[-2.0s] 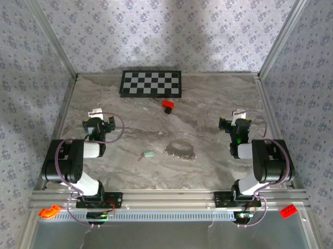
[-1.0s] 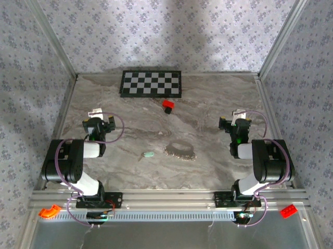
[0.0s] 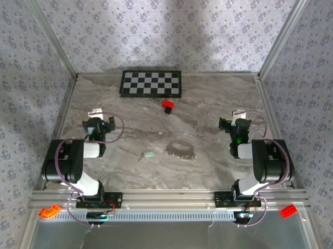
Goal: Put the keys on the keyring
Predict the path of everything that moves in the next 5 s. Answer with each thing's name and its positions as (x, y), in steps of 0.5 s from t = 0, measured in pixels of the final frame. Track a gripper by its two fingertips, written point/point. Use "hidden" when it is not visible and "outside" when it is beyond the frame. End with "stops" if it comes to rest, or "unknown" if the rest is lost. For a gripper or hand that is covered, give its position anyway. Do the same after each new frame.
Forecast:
robot's left gripper: (90, 120)/(108, 117) (90, 120)/(108, 117) (90, 120)/(108, 117) (90, 120)/(108, 117) (85, 115)/(104, 111) (92, 117)/(111, 111) (121, 133)/(137, 133) (128, 143)/(141, 142) stops
robot's right gripper: (225, 117)/(243, 119) (225, 117)/(243, 119) (225, 117)/(243, 119) (225, 117)/(243, 119) (220, 113)/(239, 113) (210, 110)/(230, 110) (189, 133)/(207, 127) (172, 146)/(186, 139) (163, 144)/(172, 139) (162, 144)/(168, 141) (163, 147)/(167, 144)

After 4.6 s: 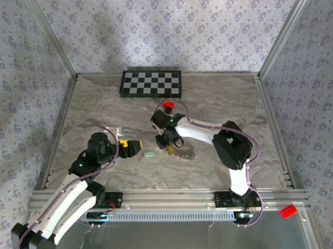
metal keyring plate with small rings: (180, 150) (180, 150) (180, 150) (180, 150) (181, 150) (180, 151) (158, 148) (169, 157) (175, 160) (162, 157) (170, 157)
robot's left gripper: (129, 142)/(141, 142) (129, 142)/(140, 142) (129, 142)/(140, 142) (128, 141)/(139, 142) (128, 141)/(138, 142) (132, 140)/(141, 142) (141, 142)/(148, 147) (156, 146)/(159, 155) (161, 149)/(162, 157) (163, 146)/(164, 153) (165, 145)/(166, 150)
robot's right gripper: (162, 145)/(168, 142) (163, 146)/(167, 144) (164, 147)/(167, 145) (165, 147)/(167, 146) (166, 146)/(166, 146) (167, 143)/(167, 142) (165, 143)/(165, 142) (165, 148)/(165, 148) (169, 149)/(169, 149) stops

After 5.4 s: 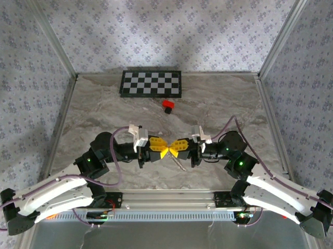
metal keyring plate with small rings: (175, 158) (170, 158) (164, 156) (169, 156) (170, 160) (171, 163) (168, 164) (168, 158) (165, 158) (167, 160) (168, 161)
robot's left gripper: (167, 144)/(168, 148) (168, 145)/(168, 145) (166, 145)/(166, 146) (166, 149)/(166, 149) (165, 151)/(165, 152) (167, 155)/(167, 155) (167, 156)/(167, 156) (167, 151)/(168, 158) (156, 152)/(158, 160) (160, 148)/(162, 155) (166, 149)/(167, 152)
robot's right gripper: (170, 148)/(170, 148) (170, 147)/(170, 147) (173, 152)/(174, 143) (178, 154)/(180, 145) (174, 157)/(175, 151) (171, 158)/(172, 154) (170, 158)/(170, 157) (170, 156)/(170, 156) (170, 155)/(170, 154) (170, 151)/(170, 151) (170, 151)/(170, 151)

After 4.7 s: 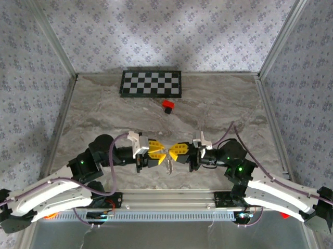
robot's left gripper: (164, 147)/(165, 154) (167, 151)/(167, 151) (167, 151)/(167, 151) (166, 154)/(166, 154) (166, 158)/(166, 158) (166, 158)/(166, 158) (166, 156)/(166, 158) (162, 151)/(164, 159) (166, 147)/(167, 153) (171, 148)/(172, 151) (172, 149)/(172, 149)
robot's right gripper: (169, 151)/(169, 151) (170, 152)/(170, 151) (172, 157)/(173, 149) (175, 160)/(177, 152) (174, 162)/(175, 155) (170, 161)/(170, 156) (168, 158)/(168, 158) (172, 156)/(172, 156) (172, 152)/(172, 152) stops

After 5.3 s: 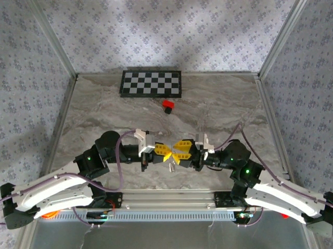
robot's left gripper: (171, 151)/(171, 151) (166, 154)/(166, 154) (165, 156)/(165, 156) (167, 157)/(167, 157) (167, 157)/(167, 157) (168, 156)/(168, 156) (168, 157)/(168, 157) (169, 158)/(169, 158) (169, 158)/(169, 158) (169, 156)/(170, 158) (169, 153)/(169, 163)
robot's right gripper: (173, 154)/(174, 147) (174, 160)/(176, 151) (172, 162)/(173, 154) (170, 162)/(171, 156) (169, 159)/(170, 156) (169, 160)/(170, 155) (170, 159)/(171, 154) (171, 160)/(171, 155) (170, 160)/(171, 158) (171, 159)/(171, 159) (175, 159)/(175, 159)

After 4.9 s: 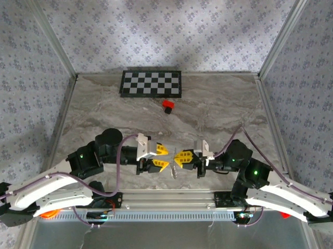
robot's left gripper: (168, 153)/(168, 162) (171, 154)/(171, 160) (171, 153)/(171, 156) (173, 153)/(173, 155) (173, 154)/(173, 154) (170, 155)/(170, 155) (170, 154)/(170, 155) (171, 154)/(171, 155) (170, 151)/(171, 157) (169, 150)/(170, 156) (170, 153)/(170, 153)
robot's right gripper: (175, 159)/(175, 159) (174, 157)/(174, 157) (174, 157)/(174, 157) (174, 157)/(174, 157) (174, 156)/(174, 156) (179, 158)/(181, 148) (174, 160)/(175, 152) (174, 157)/(175, 155) stops

